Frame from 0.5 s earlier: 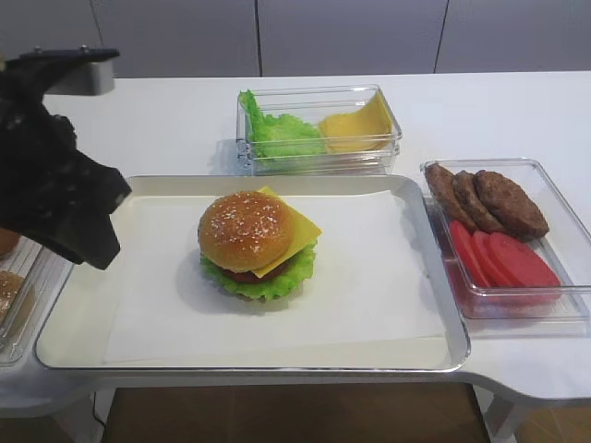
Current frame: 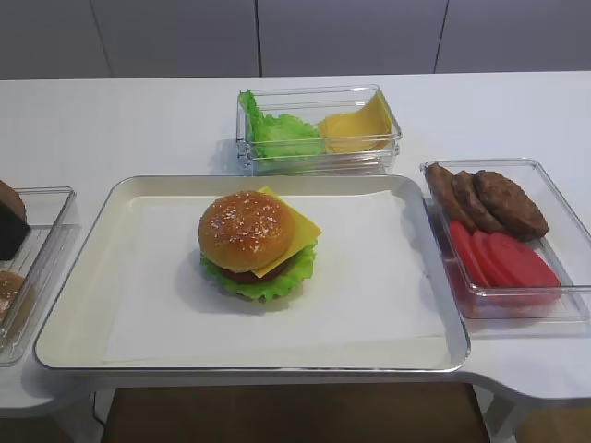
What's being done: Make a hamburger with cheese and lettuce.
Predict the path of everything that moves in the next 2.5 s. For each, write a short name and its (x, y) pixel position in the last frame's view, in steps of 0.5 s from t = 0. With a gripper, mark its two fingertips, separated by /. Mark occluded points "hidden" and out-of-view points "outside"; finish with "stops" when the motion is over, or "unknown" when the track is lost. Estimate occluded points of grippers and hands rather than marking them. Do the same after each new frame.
robot's left gripper: outside/(5, 238) outside outside stops

